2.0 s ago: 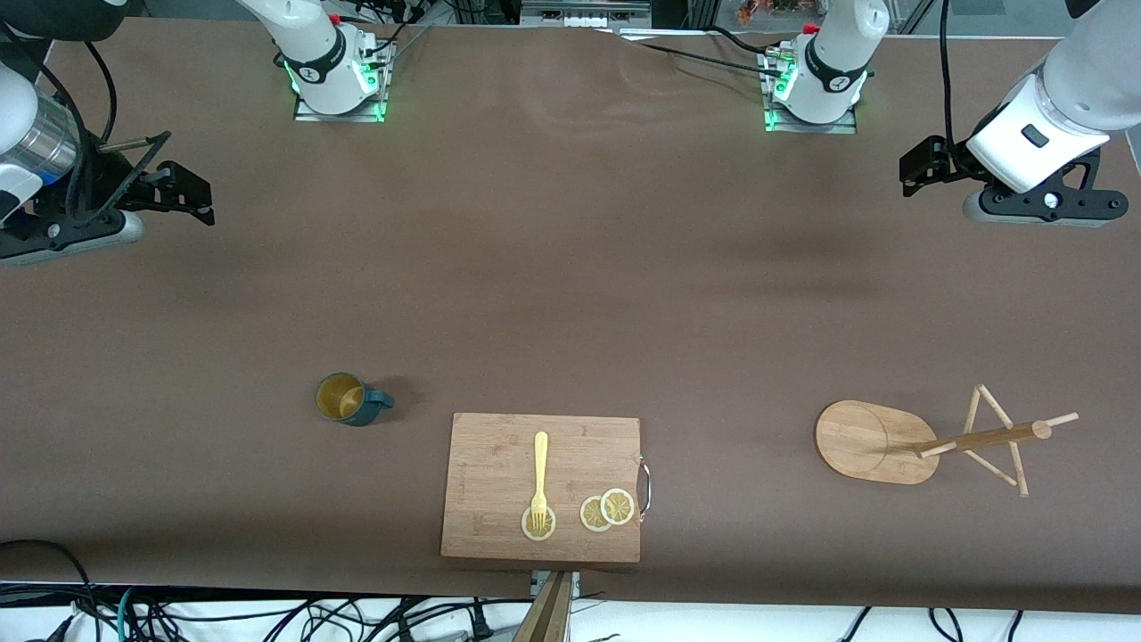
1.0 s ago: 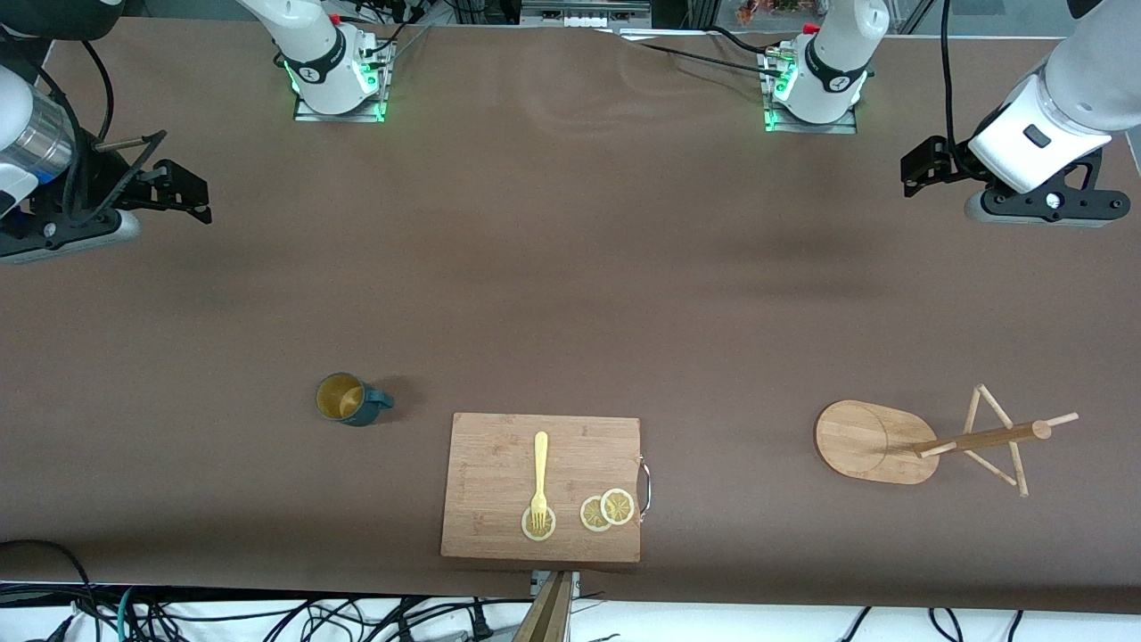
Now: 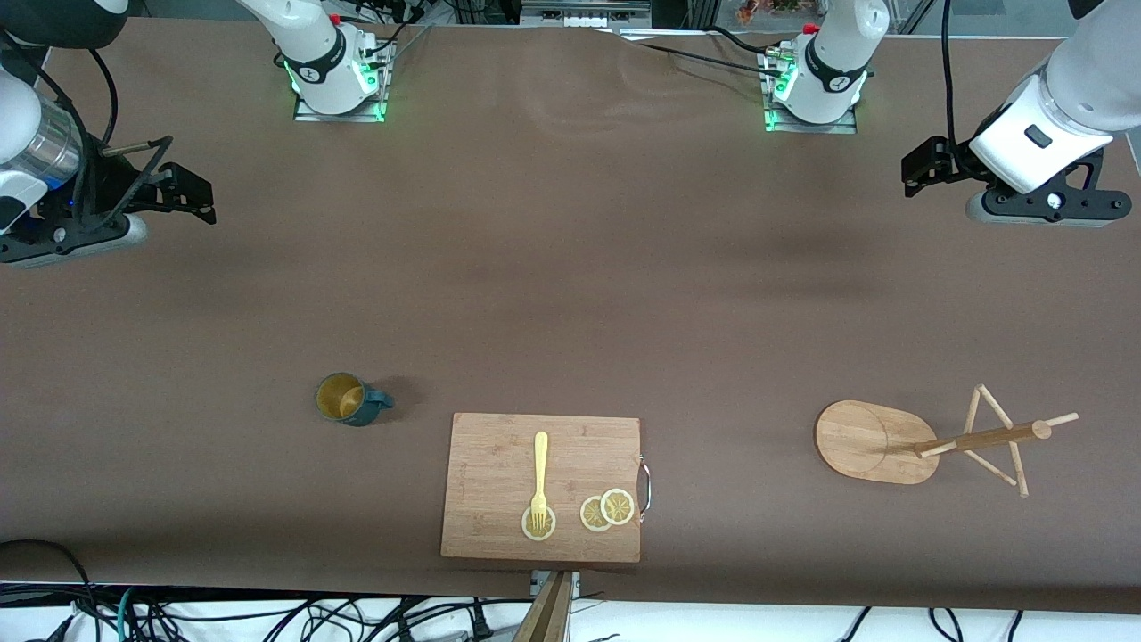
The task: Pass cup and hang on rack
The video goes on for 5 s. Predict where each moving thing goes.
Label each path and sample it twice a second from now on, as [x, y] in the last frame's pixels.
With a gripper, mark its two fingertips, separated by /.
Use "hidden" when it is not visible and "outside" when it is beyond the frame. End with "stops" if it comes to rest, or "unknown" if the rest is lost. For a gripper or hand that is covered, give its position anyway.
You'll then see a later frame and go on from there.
teal mug with yellow interior: [351, 399] [351, 399] [351, 399] [351, 399] [352, 400] [354, 401] [357, 403] [386, 398] [459, 362] [553, 304] [646, 245]
robot's right gripper: [139, 234]/[210, 218] [150, 253]/[219, 238] [216, 348]/[274, 335] [259, 399]/[312, 388] [275, 411]/[325, 402] [294, 410]/[325, 404] [313, 407]/[326, 405] [338, 403]/[341, 403] [435, 372]/[437, 371] [565, 289]/[567, 288] [634, 231]/[636, 230]

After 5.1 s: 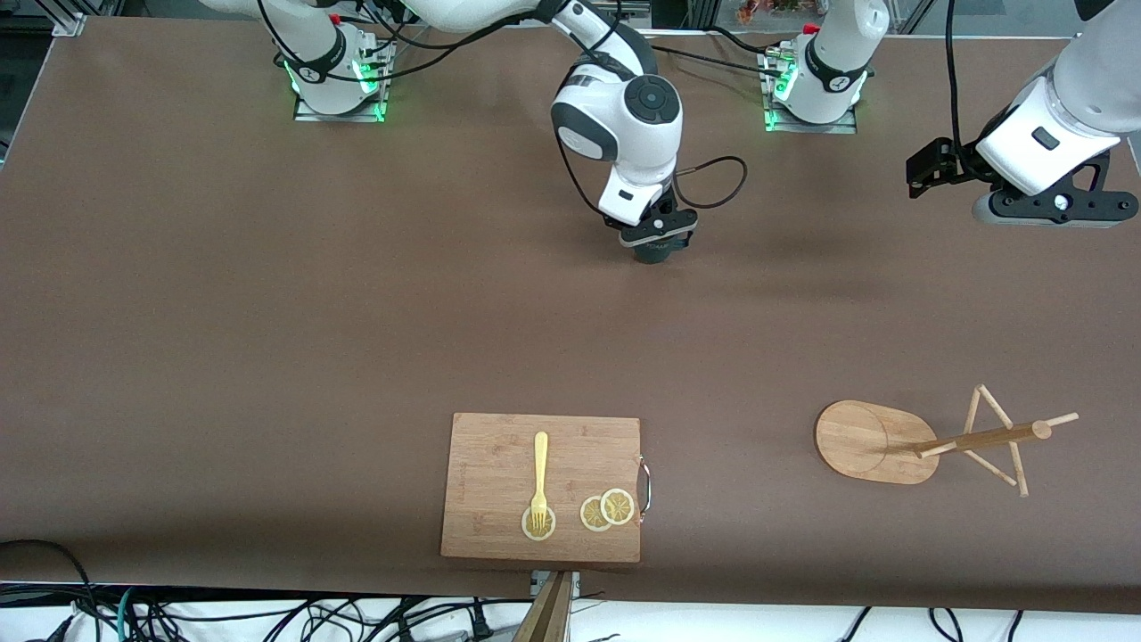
robot's left gripper: [915, 190]/[988, 193] [915, 190]/[988, 193] [912, 185]/[986, 188] [898, 171]/[967, 188] [889, 165]/[939, 208] [881, 187]/[894, 243] [805, 205]/[801, 259] [747, 230]/[740, 277] [722, 239]/[720, 283] [702, 231]/[699, 273] [686, 229]/[684, 264]
robot's right gripper: [636, 230]/[639, 230] [642, 235]/[645, 235] [643, 238]/[654, 236] [623, 236]/[644, 232] [494, 278]/[537, 266] [299, 288]/[367, 278] [185, 216]/[255, 202] [145, 215]/[217, 199] [141, 237]/[213, 223] [140, 239]/[212, 226] [129, 241]/[200, 229]

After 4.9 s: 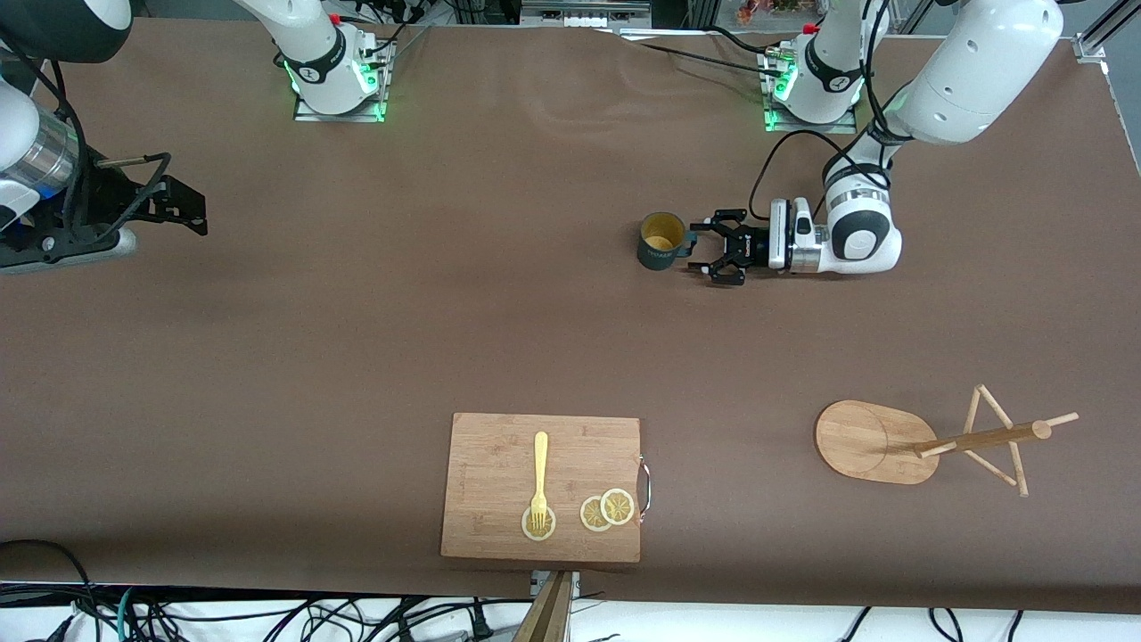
teal mug with yellow interior: [665, 241] [661, 241] [663, 246] [711, 258] [759, 271] [817, 258] [869, 258] [906, 276] [937, 303] [952, 335] [965, 372]
robot's left gripper: [690, 229]/[688, 266] [679, 240]/[679, 251] [681, 244]/[681, 254] [692, 259]/[692, 270] [771, 271]/[769, 282] [839, 254]/[837, 265] [895, 251]/[892, 262] [931, 267]/[926, 275] [964, 293]/[955, 298] [996, 324]/[986, 326] [991, 359]/[982, 359]

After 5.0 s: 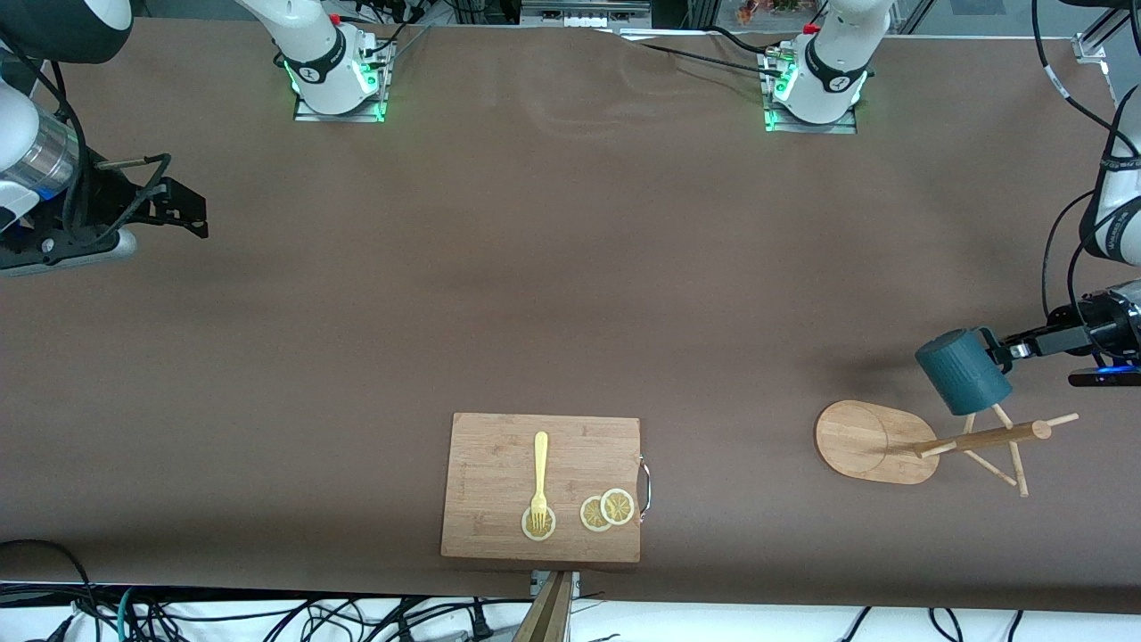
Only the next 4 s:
teal mug with yellow interior: [964, 371] [974, 389] [975, 395] stops
robot's left gripper: [991, 357]/[981, 358] [1001, 376]/[991, 376] [1006, 380]/[993, 381] [1048, 379]/[1007, 383] [1058, 352]/[1041, 361] [1069, 319]/[1094, 336] [1022, 286]/[1080, 309] [942, 255]/[1012, 275] [931, 213]/[1000, 232]

